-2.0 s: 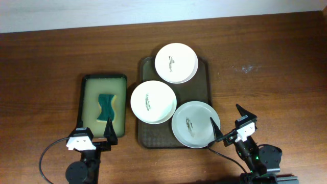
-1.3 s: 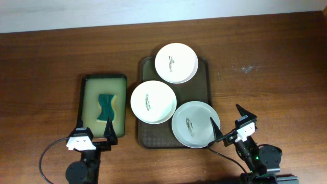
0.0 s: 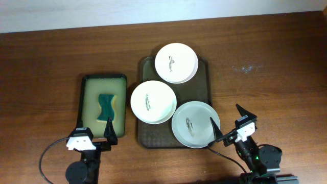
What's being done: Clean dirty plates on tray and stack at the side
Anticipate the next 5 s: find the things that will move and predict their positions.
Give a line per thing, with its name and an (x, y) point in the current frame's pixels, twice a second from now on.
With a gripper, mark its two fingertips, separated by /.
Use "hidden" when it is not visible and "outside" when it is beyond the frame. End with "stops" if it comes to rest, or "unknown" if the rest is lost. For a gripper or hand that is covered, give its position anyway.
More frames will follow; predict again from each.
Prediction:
green and yellow sponge: (106, 107) (106, 107) (106, 107) (106, 107) (106, 107) (106, 107) (106, 107) (106, 107) (106, 108) (107, 108) (115, 102)
robot's left gripper: (83, 120)/(109, 118) (83, 120)/(109, 118) (83, 120)/(109, 118) (83, 120)/(109, 118) (83, 120)/(109, 118) (83, 120)/(109, 118) (83, 120)/(109, 118) (82, 116)/(110, 116) (97, 104)/(116, 100) (103, 109)/(116, 107) (109, 110)/(109, 110)
robot's right gripper: (212, 118)/(236, 106) (212, 118)/(236, 106) (212, 118)/(236, 106) (212, 118)/(236, 106) (212, 118)/(236, 106) (212, 118)/(236, 106) (212, 118)/(236, 106) (212, 120)/(235, 107) (209, 104)/(223, 103) (219, 115)/(231, 118) (185, 90)/(195, 88)

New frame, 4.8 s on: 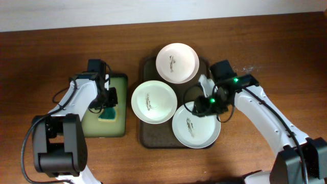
green and yellow sponge: (108, 108) (126, 93) (151, 95) (170, 100) (175, 98) (159, 93) (129, 90) (115, 98) (109, 101) stops
cream white plate: (154, 102) (154, 102) (163, 99) (171, 98) (172, 97) (170, 98) (168, 96) (166, 87) (164, 86) (218, 81) (257, 85)
pale blue plate: (196, 124) (196, 124) (202, 125) (208, 127) stops
pale pink plate: (177, 63) (177, 63) (179, 60) (182, 57) stops
robot's left gripper: (105, 106)/(114, 104) (128, 83)/(128, 83) (151, 79)/(151, 79) (183, 95)/(183, 95) (154, 88)/(154, 88) (171, 96)/(171, 96) (110, 95)/(111, 95) (82, 85)/(111, 78) stops
robot's right gripper: (193, 112)/(203, 111) (173, 99)/(179, 97) (188, 97)/(188, 97) (194, 96)/(194, 96) (189, 98)/(189, 98) (191, 98)/(191, 98) (190, 99)/(190, 99) (190, 82)/(190, 82) (182, 87)/(182, 86) (218, 79)/(218, 79) (259, 83)/(270, 91)

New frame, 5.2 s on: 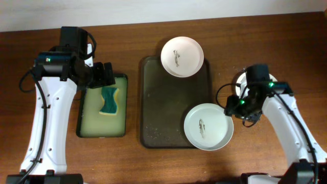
green and yellow sponge: (109, 101) (109, 101) (109, 102) (117, 93) (130, 89) (157, 99) (164, 105) (176, 112) (136, 90) (107, 107) (102, 110)
pale blue plate: (208, 127) (178, 111) (176, 108) (176, 108) (176, 108) (176, 107) (175, 106) (176, 105) (176, 104) (175, 93) (177, 92)
robot's left gripper: (83, 85)/(111, 78) (83, 85)/(111, 78) (108, 101)/(116, 99) (105, 102)/(113, 101) (146, 81)/(146, 81) (166, 99)/(166, 99) (186, 109)/(186, 109) (179, 106)/(179, 106) (138, 85)/(138, 85) (87, 99)/(104, 92) (82, 98)/(106, 87)
robot's right gripper: (225, 112)/(239, 116) (202, 115)/(202, 115) (196, 102)/(204, 101) (207, 105)/(215, 105) (196, 106)/(197, 106) (197, 106)/(197, 106) (197, 106)/(197, 106) (197, 105)/(197, 105) (196, 105)/(197, 105) (202, 95)/(202, 95) (195, 93)/(195, 93)

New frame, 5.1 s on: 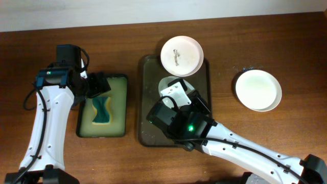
green and yellow sponge: (102, 110) (102, 110) (102, 110) (102, 110) (102, 110) (102, 111) (105, 112) (127, 102) (153, 94) (158, 96) (156, 97)
pale blue plate: (177, 92) (218, 91) (258, 91) stops
pale pink plate: (182, 56) (182, 56) (182, 56) (182, 61) (176, 86) (166, 105) (162, 105) (162, 103) (168, 99) (173, 98) (171, 98)
robot's left gripper: (82, 98)/(106, 87) (82, 98)/(106, 87) (82, 98)/(107, 87) (82, 98)/(107, 87) (82, 98)/(107, 87) (89, 102)/(106, 94) (96, 108)/(106, 104) (118, 85)/(118, 85) (177, 97)/(177, 97) (174, 92)/(174, 92) (158, 95)/(158, 95)
robot's right gripper: (197, 92)/(197, 92) (202, 87)/(203, 87) (282, 100)/(287, 106) (196, 56)/(206, 54) (212, 81)/(212, 81) (192, 98)/(199, 96) (192, 98)/(200, 96) (183, 100)/(188, 100) (195, 100)/(195, 101) stops

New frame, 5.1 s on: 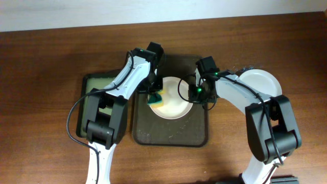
green and yellow sponge: (156, 97) (127, 103) (103, 107) stops
pale pink plate: (171, 98) (175, 93) (178, 89) (181, 86) (202, 81) (185, 80) (214, 83) (258, 89) stops
robot's left gripper: (153, 94)/(153, 94) (105, 105)/(106, 104) (95, 97)/(120, 88) (95, 97)/(120, 88) (96, 97)/(120, 87) (96, 97)/(120, 87) (96, 97)/(120, 87) (96, 97)/(120, 87) (96, 97)/(120, 87) (96, 97)/(120, 87) (86, 75)/(114, 67)
robot's right gripper: (193, 100)/(193, 100) (194, 101)/(195, 101) (200, 85)/(200, 85) (196, 86)/(196, 86) (217, 82)/(217, 82) (200, 79)/(200, 79) (290, 84)/(290, 84) (263, 73)/(275, 80) (232, 106)/(261, 101) (218, 113)/(243, 106) (218, 113)/(243, 106)

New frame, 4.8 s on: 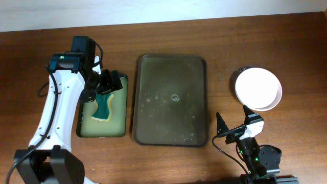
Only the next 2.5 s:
robot's left gripper: (96, 97)/(120, 87) (68, 115)/(92, 103) (69, 126)/(88, 114) stops

